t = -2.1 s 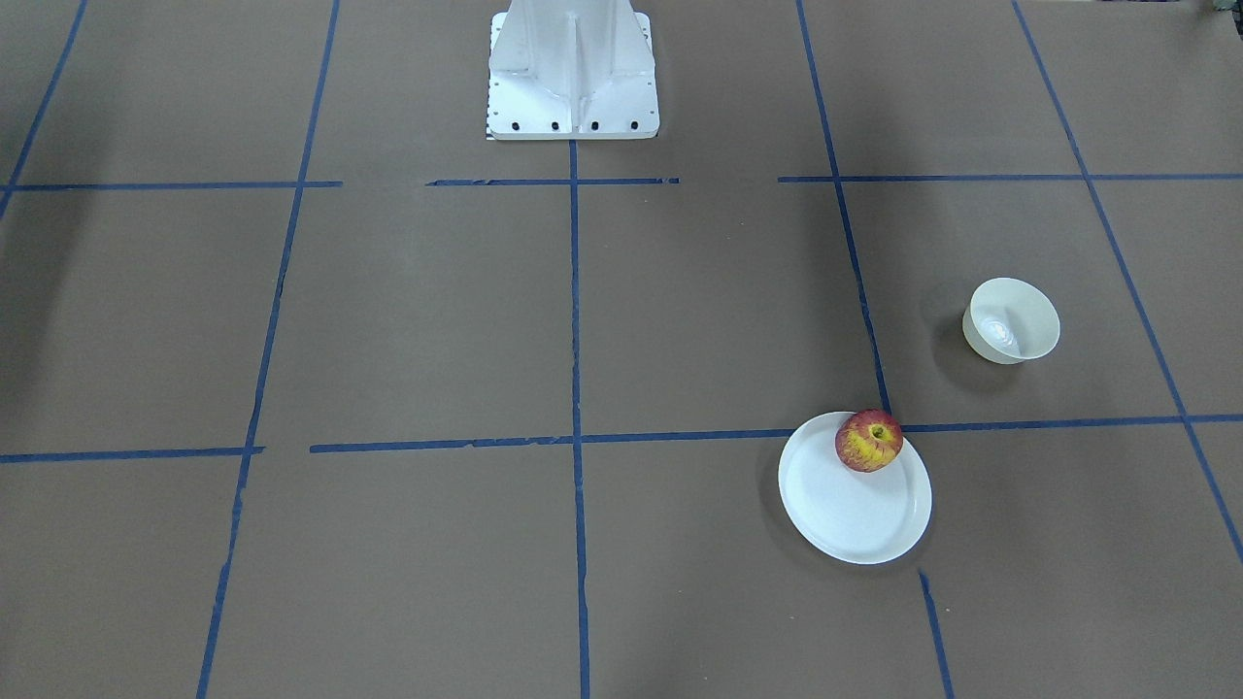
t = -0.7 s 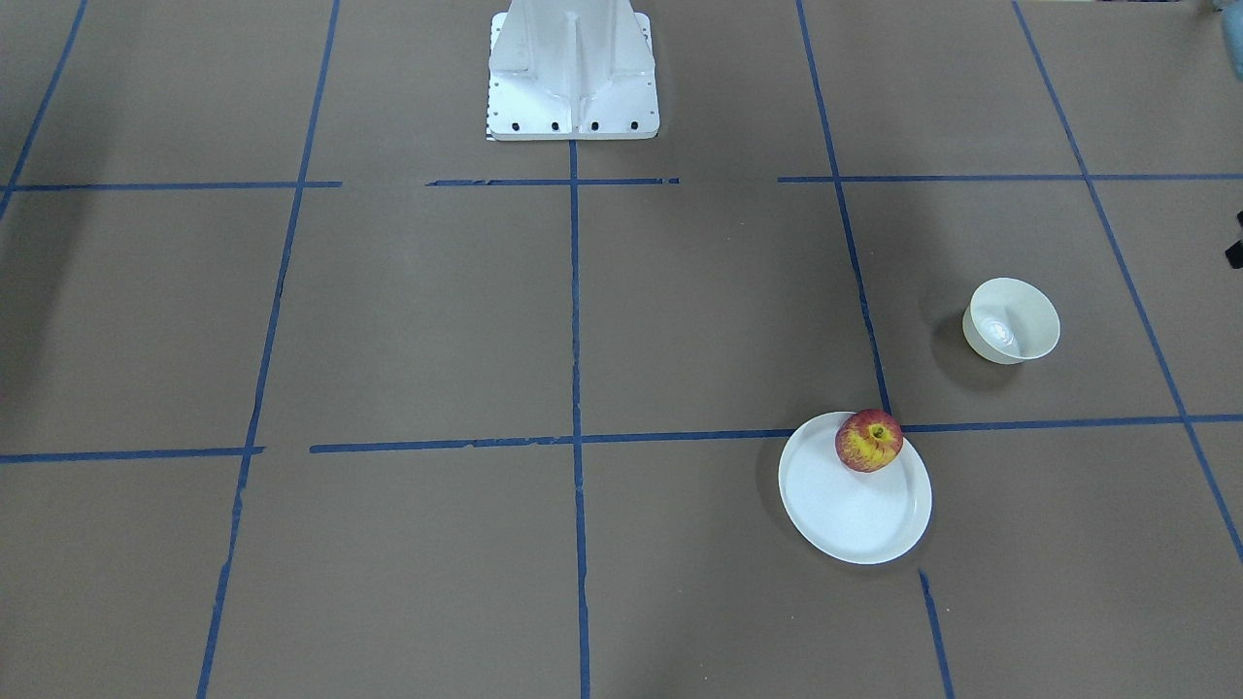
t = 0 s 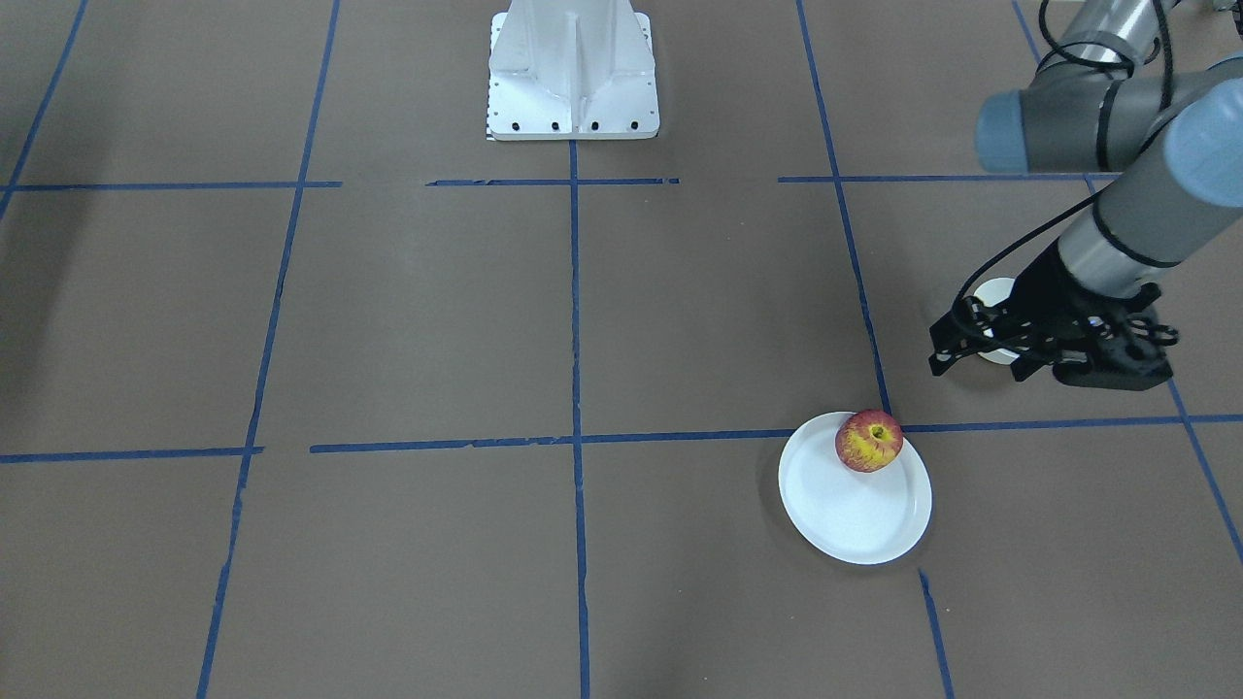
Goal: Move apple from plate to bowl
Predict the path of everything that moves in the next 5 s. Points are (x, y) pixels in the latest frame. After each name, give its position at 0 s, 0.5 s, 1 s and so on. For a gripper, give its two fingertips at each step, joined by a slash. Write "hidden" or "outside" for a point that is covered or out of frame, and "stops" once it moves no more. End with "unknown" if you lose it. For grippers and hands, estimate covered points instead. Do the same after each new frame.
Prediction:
red-yellow apple: (868, 441) (868, 441) (868, 441) (868, 441) (870, 439) (877, 434) (918, 406) (1013, 343) (1081, 306) (1068, 310) (1043, 315)
robot's left gripper: (1009, 376)/(935, 369) (937, 435)/(866, 430) (912, 453)/(844, 449) (905, 451)/(838, 448) (894, 447)/(832, 443) (879, 438)/(830, 434) (932, 424)/(879, 422) (1053, 335)/(997, 327) (1113, 301)/(1060, 294) (1089, 318)/(1042, 315) (1051, 320)/(1006, 319)

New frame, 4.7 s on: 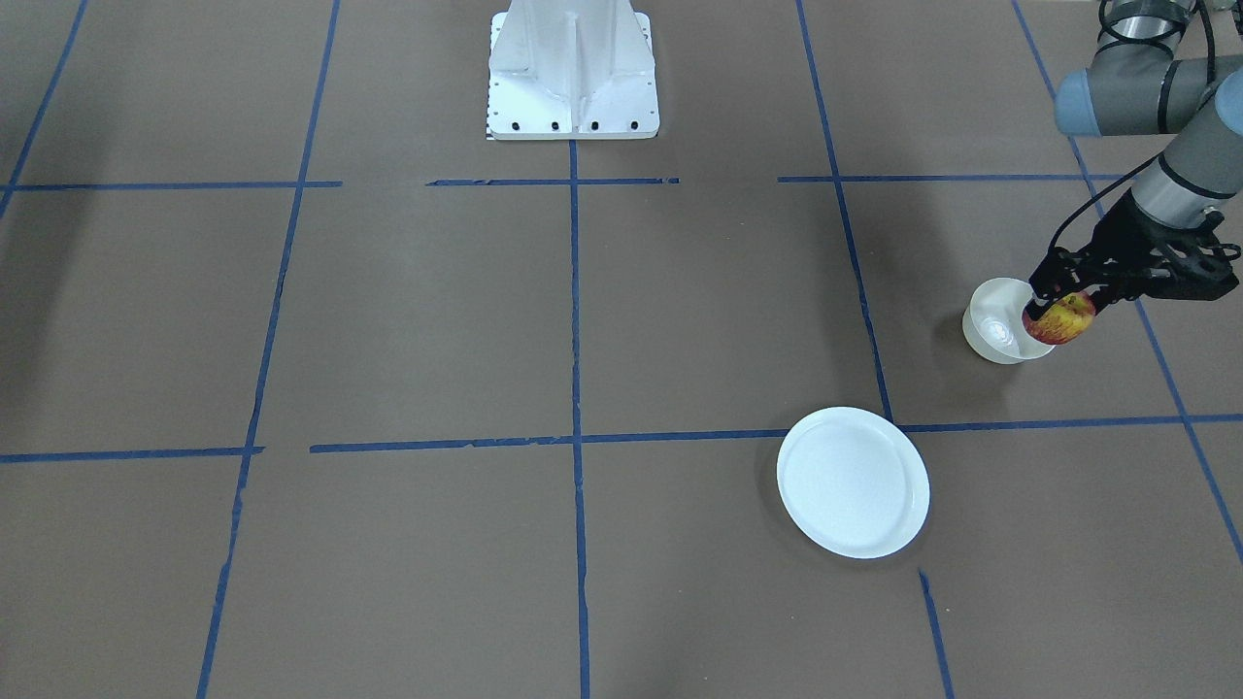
red-yellow apple: (1059, 315) (1036, 315) (1017, 315) (1009, 315) stops
robot's left gripper: (1075, 319)/(1029, 317) (1044, 320)/(999, 319) (1036, 319)/(991, 318) (1040, 318)/(989, 318) (1044, 310)/(985, 307) (1165, 303)/(1095, 295) outside outside stops

